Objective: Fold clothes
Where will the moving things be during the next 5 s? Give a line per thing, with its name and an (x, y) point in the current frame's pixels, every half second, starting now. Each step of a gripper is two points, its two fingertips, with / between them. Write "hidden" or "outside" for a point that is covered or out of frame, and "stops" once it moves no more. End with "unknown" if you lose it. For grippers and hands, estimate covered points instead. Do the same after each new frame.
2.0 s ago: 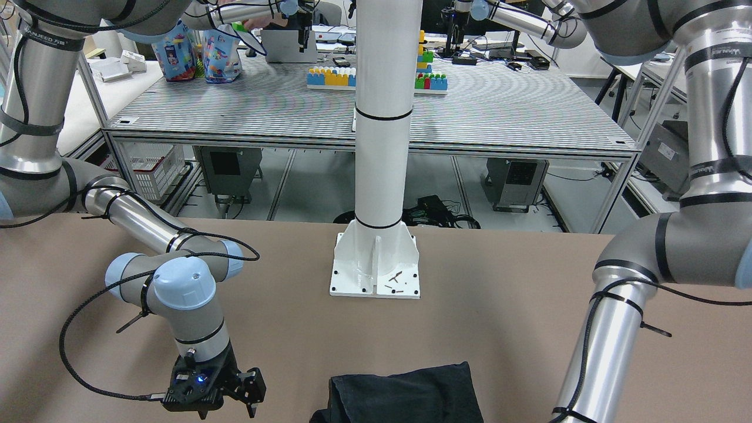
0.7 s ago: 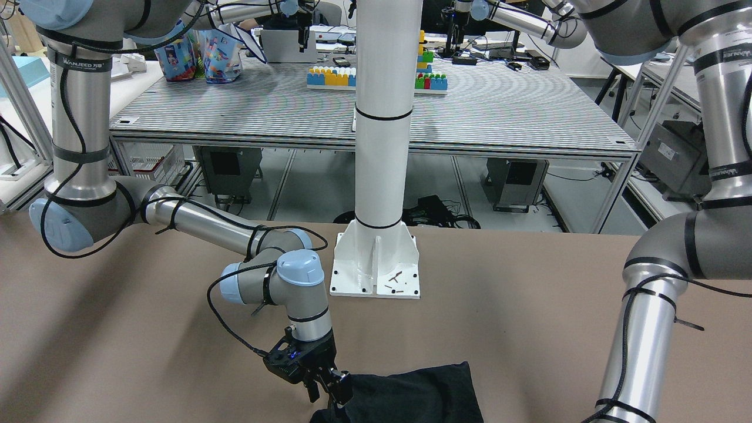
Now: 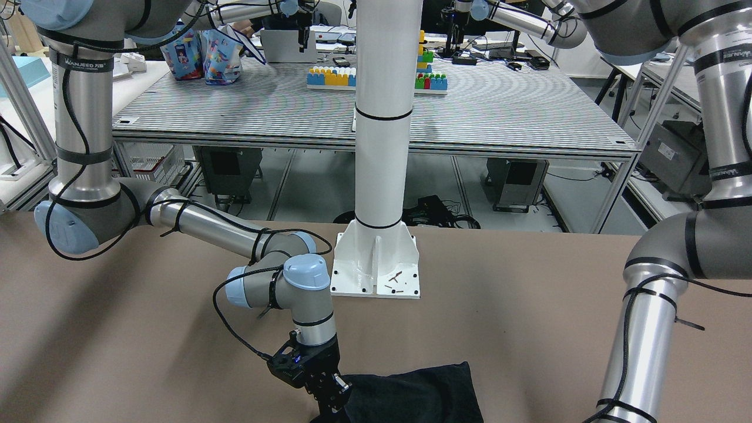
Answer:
black garment: (404, 398) (392, 393) (381, 388) stops
left gripper: (328, 418)/(341, 419) (322, 391)/(332, 390) (317, 366)/(324, 363) (311, 360)/(332, 359) (306, 354)/(340, 355) (310, 374)/(345, 375) (314, 397)/(349, 397) (317, 410)/(349, 411) (318, 415)/(344, 416) (323, 411)/(339, 411) (327, 408)/(334, 407)

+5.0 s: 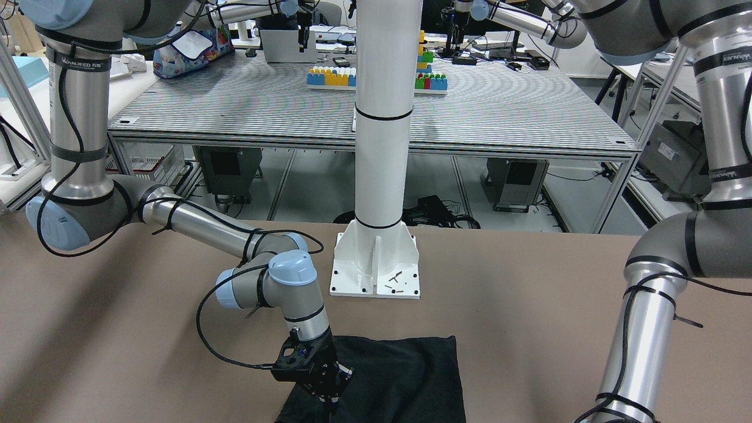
left gripper: (328, 408)/(334, 407) (323, 391)/(331, 390) (319, 374)/(328, 373) (311, 366)/(331, 362) (305, 366)/(336, 360) (303, 369)/(336, 363) (302, 371)/(336, 364) (302, 371)/(336, 364) (302, 370)/(336, 364) (301, 358)/(334, 357) (302, 348)/(332, 352)
right gripper: outside outside outside outside outside outside (456, 362)/(478, 366) (449, 351)/(464, 355) (443, 341)/(451, 345) (442, 339)/(449, 343) (442, 338)/(447, 341)

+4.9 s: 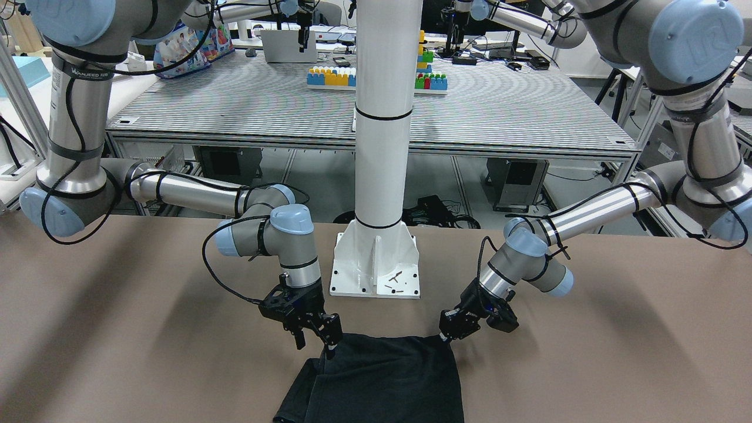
black garment: (378, 382) (378, 382) (378, 382) (378, 382) (378, 382) (378, 382) (378, 381) (374, 371) (367, 353) (357, 373) (347, 400)
left gripper: (301, 348)/(333, 351) (305, 351)/(331, 353) (310, 355)/(330, 355) (315, 358)/(329, 356) (322, 356)/(330, 354) (324, 355)/(330, 354) (324, 350)/(330, 349) (323, 327)/(329, 326) (321, 289)/(327, 288) (301, 330)/(307, 329) (278, 387)/(284, 386)
right gripper: (442, 338)/(447, 341) (442, 338)/(447, 341) (442, 338)/(447, 341) (442, 338)/(447, 341) (442, 338)/(447, 341) (442, 338)/(447, 341) (440, 335)/(445, 337) (437, 318)/(442, 320) (433, 289)/(438, 291) (433, 336)/(438, 338) (434, 398)/(439, 399)

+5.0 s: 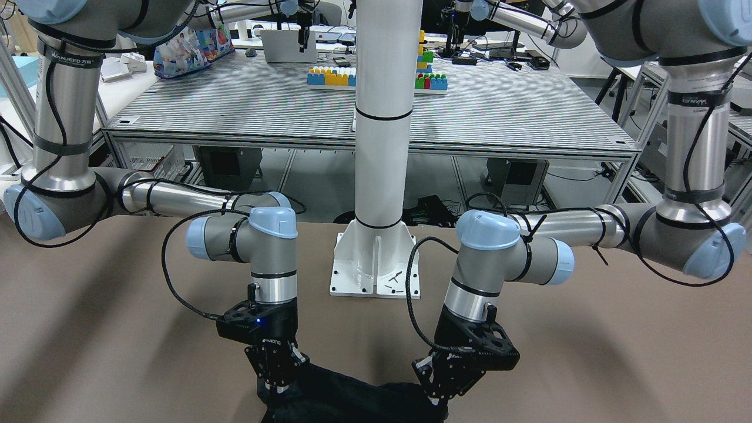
black garment: (347, 402) (337, 406) (328, 409) (320, 413) (323, 414) (325, 416) (327, 415) (328, 414) (325, 412) stops
left gripper: (276, 391)/(282, 390) outside outside outside outside (298, 422)/(328, 419) outside outside outside outside outside

